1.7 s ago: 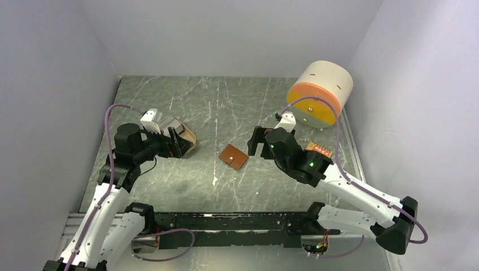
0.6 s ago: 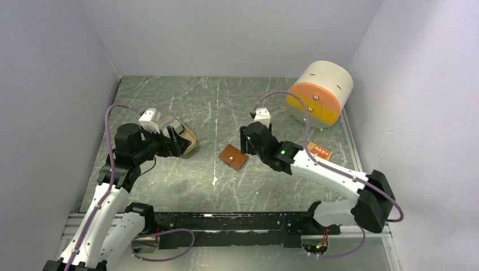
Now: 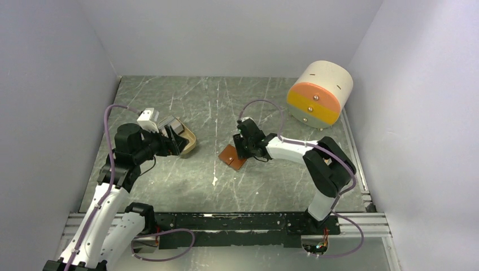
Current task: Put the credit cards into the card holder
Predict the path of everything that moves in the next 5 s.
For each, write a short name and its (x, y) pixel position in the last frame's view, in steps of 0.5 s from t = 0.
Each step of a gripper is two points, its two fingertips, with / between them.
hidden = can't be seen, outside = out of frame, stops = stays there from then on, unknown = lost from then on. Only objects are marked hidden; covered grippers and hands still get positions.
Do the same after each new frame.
brown leather card holder: (234, 157) (232, 166) (231, 175) (231, 175) (231, 176) (231, 177) (231, 176) (233, 175) (235, 175) (236, 178) (237, 180)
robot's left gripper: (172, 140)/(187, 140) (203, 159)/(209, 159) (227, 167)/(233, 167) (228, 173)/(234, 174) (226, 174)/(233, 174) (223, 175)/(230, 176) (227, 175)/(227, 175) (231, 171)/(231, 171) (230, 172)/(230, 172) (231, 174)/(231, 174) (223, 172)/(227, 171)
robot's right gripper: (237, 155)/(247, 153) (237, 173)/(240, 172) (244, 183)/(245, 184) (247, 177)/(249, 178) (250, 177)/(252, 178) (251, 178)/(253, 178) (250, 178)/(252, 178) (242, 177)/(246, 178) (239, 170)/(247, 172) (242, 177)/(243, 177) (245, 179)/(245, 179)

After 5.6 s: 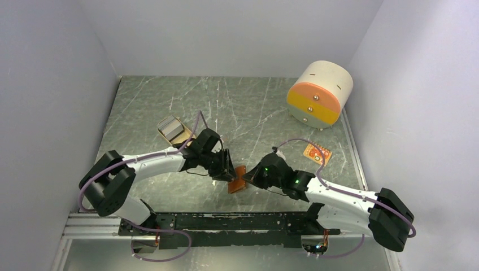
robot's left gripper: (232, 180)/(238, 178) (233, 182)/(238, 180) (236, 182)/(238, 182) (237, 183)/(237, 183) (226, 189)/(226, 189) (218, 184)/(225, 183) (225, 180)/(232, 179) (227, 180)/(232, 179) (229, 175)/(229, 175) (232, 175)/(232, 175) (221, 178)/(221, 177)

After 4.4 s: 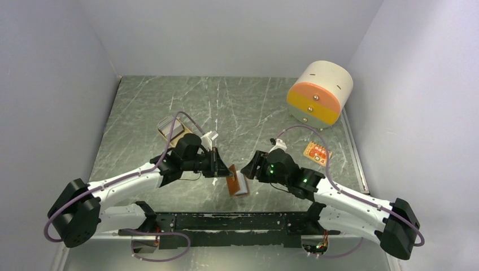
robot's left gripper: (232, 174)/(232, 174) (223, 177)/(223, 177) (207, 182)/(208, 182) (203, 184)/(204, 184) (205, 186)/(208, 185) (212, 181)/(219, 179) (222, 172)/(231, 170) (219, 179)/(222, 178) (218, 180)/(221, 180) (224, 170)/(232, 169) (234, 169)/(241, 168)
robot's right gripper: (242, 170)/(253, 172) (242, 179)/(249, 180) (240, 180)/(246, 181) (239, 179)/(242, 180) (241, 179)/(241, 179) (247, 178)/(247, 178) (246, 175)/(247, 175) (247, 176)/(250, 177) (250, 178)/(250, 178) (249, 176)/(249, 176) (249, 174)/(249, 174)

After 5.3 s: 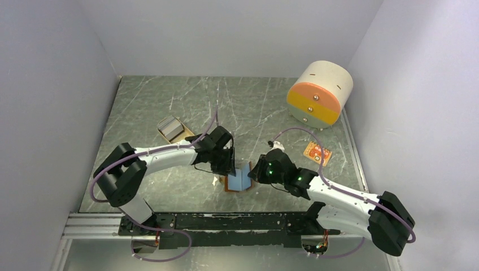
robot's left gripper: (229, 175)/(236, 175) (223, 180)/(229, 180) (223, 180)/(229, 180) (223, 180)/(229, 180) (223, 180)/(229, 180) (227, 180)/(234, 180) (228, 180)/(232, 180) (228, 180)/(232, 180) (227, 180)/(230, 180) (226, 181)/(228, 181) (225, 183)/(227, 182)
robot's right gripper: (249, 174)/(251, 175) (256, 177)/(262, 178) (248, 163)/(252, 164) (245, 170)/(249, 171) (251, 179)/(254, 180) (254, 182)/(257, 182) (254, 178)/(260, 179) (257, 177)/(262, 178) stops

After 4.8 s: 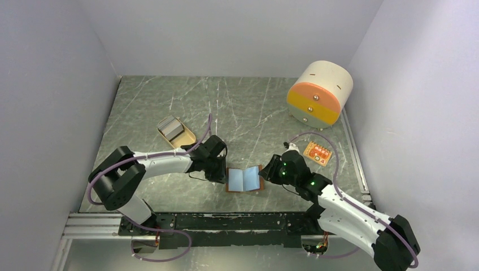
robot's left gripper: (225, 182)/(227, 182) (225, 183)/(227, 183) (225, 183)/(227, 183) (225, 183)/(227, 183) (225, 183)/(227, 183) (216, 162)/(221, 161) (174, 118)/(182, 117) (165, 118)/(183, 124) (163, 120)/(179, 131) stops

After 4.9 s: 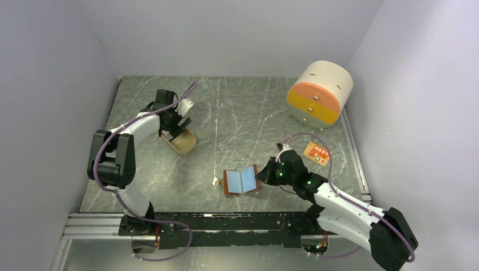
beige oval tray: (177, 135) (176, 133) (175, 132) (174, 131) (173, 130) (172, 130) (171, 129) (170, 128) (168, 126) (166, 123) (165, 122)
stack of grey credit cards: (171, 128) (170, 127) (169, 126) (168, 125) (167, 125) (166, 124) (165, 123) (164, 122) (162, 120) (160, 117) (159, 116)
robot's left gripper: (163, 120)/(177, 132) (162, 117)/(174, 128) (162, 118)/(176, 131) (161, 119)/(175, 132) (159, 116)/(171, 128) (159, 116)/(172, 129) (158, 116)/(172, 129) (158, 115)/(172, 128) (155, 113)/(169, 125) (153, 109)/(165, 120) (154, 109)/(163, 117)

